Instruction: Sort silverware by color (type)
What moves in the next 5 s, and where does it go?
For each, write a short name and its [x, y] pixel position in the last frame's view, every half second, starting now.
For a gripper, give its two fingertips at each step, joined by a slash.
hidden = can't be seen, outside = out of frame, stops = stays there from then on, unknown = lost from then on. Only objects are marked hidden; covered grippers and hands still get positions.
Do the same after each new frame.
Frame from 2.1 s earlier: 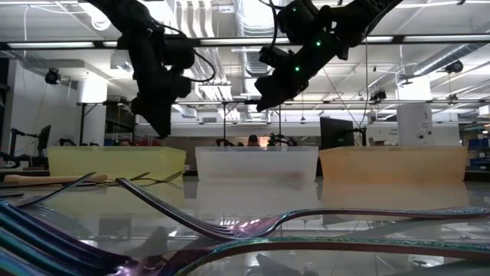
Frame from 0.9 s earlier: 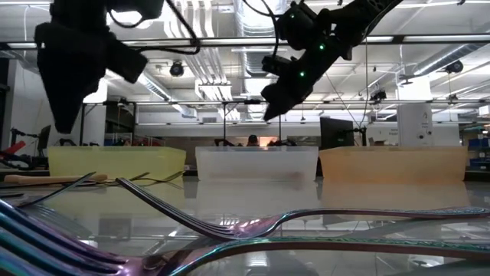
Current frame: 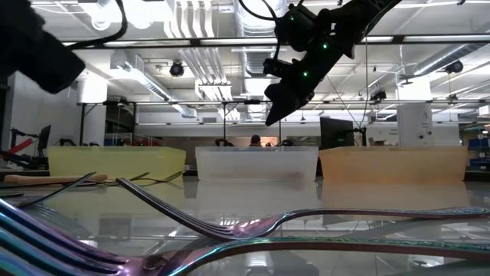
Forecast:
black metal fork: [5, 196] [5, 196] [6, 196] [7, 196] [9, 196] [5, 161] [100, 104] [142, 91] [134, 113] hidden hidden
robot's left gripper: outside outside outside outside outside outside [150, 77]/[150, 77] [170, 69]/[170, 69] [131, 119]/[131, 119] [138, 123]/[140, 125] [188, 104]/[190, 101]

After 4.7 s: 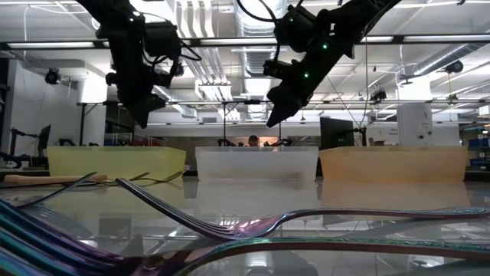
black metal fork: [73, 183] [73, 183] [73, 183] [73, 183] [73, 183] [73, 183] [74, 181] [100, 144] [142, 84] [129, 125] hidden
robot's left gripper: [142, 123]/[145, 126] [176, 96]/[177, 91] [66, 111]/[68, 108] [43, 144]/[44, 144] [41, 171]/[43, 173] [52, 183]/[54, 185] [57, 185]/[58, 186] [93, 149]/[94, 149] [136, 87]/[136, 87] [125, 126]/[125, 126] [125, 136]/[127, 137]

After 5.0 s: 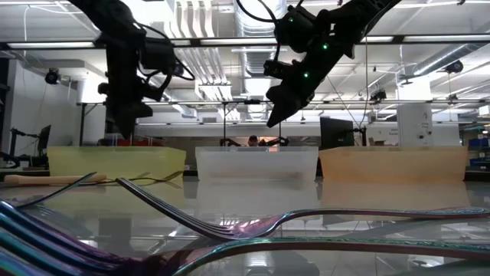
iridescent rainbow fork: [21, 202] [21, 202] [21, 202] [21, 202] [21, 202] [23, 198] [52, 165] [146, 98] [181, 86] [193, 79] [206, 71]
robot's left gripper: [125, 136]/[127, 137] [164, 112]/[167, 112] [122, 90]/[120, 84] outside outside outside [40, 155]/[40, 155] [164, 92]/[164, 92] [185, 83]/[185, 83] [203, 71]/[203, 71] [205, 70]/[205, 70]
robot's right gripper: [270, 126]/[273, 124] [272, 126]/[275, 124] [273, 121]/[276, 119] [268, 121]/[271, 119] [268, 121]/[271, 119] [267, 120]/[270, 119] [268, 115]/[270, 114] [251, 85]/[253, 87] [233, 57]/[235, 62] [228, 60]/[230, 65] [224, 48]/[226, 54]

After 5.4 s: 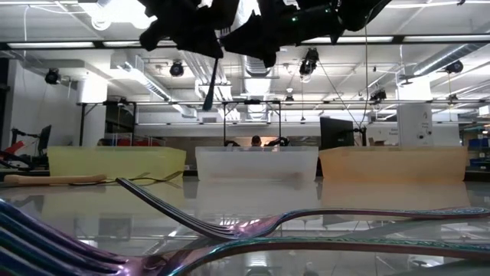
iridescent rainbow fork: [216, 65] [237, 70] [257, 75] [289, 85] [355, 119] [379, 152] hidden hidden hidden hidden hidden
robot's left gripper: [219, 55]/[219, 55] [226, 60]/[226, 60] [228, 61]/[229, 61] [230, 64]/[238, 62] [229, 66]/[237, 64] [235, 69]/[243, 66] [231, 74]/[239, 72] [232, 83]/[239, 79] [223, 87]/[229, 80] [203, 71]/[206, 60] [119, 18]/outside
robot's right gripper: [223, 43]/[225, 49] [222, 37]/[224, 43] [224, 41]/[224, 42] [275, 81]/[275, 81] [334, 105]/[334, 105] [344, 131]/[344, 131] [362, 126]/[362, 124] [355, 117]/[355, 118] [364, 71]/[360, 76] [411, 56]/[399, 66] [350, 142]/[339, 147]

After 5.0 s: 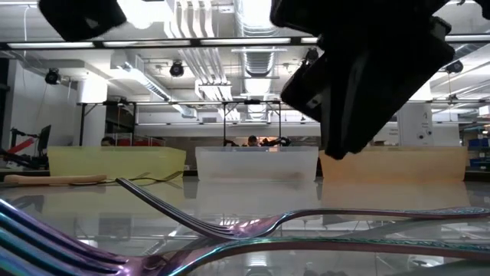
iridescent rainbow fork: [297, 214] [299, 215] [283, 215] [283, 215] [283, 215] [283, 215] [283, 215] [287, 216] [292, 186] [286, 104] [280, 22]
robot's left gripper: [119, 18]/outside outside outside outside outside outside outside outside outside outside outside
robot's right gripper: [350, 142]/[339, 147] [348, 201]/[333, 203] [332, 187]/[317, 189] [359, 184]/[320, 188] [354, 211]/[320, 209] [346, 245]/[316, 235] [363, 251]/[329, 241] [370, 231]/[335, 225] [358, 226]/[357, 226] [288, 56]/[288, 56] [271, 3]/[271, 4]

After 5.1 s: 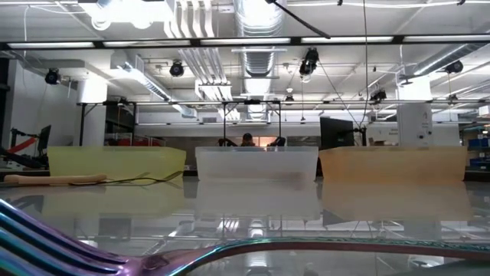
iridescent rainbow fork: [279, 6] [263, 5] [248, 4] [251, 2] [267, 13] [279, 69] [289, 83] [282, 83] [272, 82] [272, 80] [290, 84]
robot's left gripper: outside outside outside [180, 1]/outside [212, 22]/[227, 16] [242, 48]/[253, 44] [242, 65]/[251, 59] [241, 49]/[249, 40] [247, 53]/[258, 47] [250, 53]/[258, 47] [253, 56]/[261, 51]
robot's right gripper: [269, 5]/[269, 5] [245, 11]/[245, 11] [239, 8]/[239, 8] [235, 6]/[235, 6] [258, 10]/[258, 10] [278, 68]/[278, 68] [292, 89]/[292, 89] [275, 70]/[275, 70] [270, 81]/[270, 81] [269, 77]/[269, 77] [287, 83]/[287, 83]

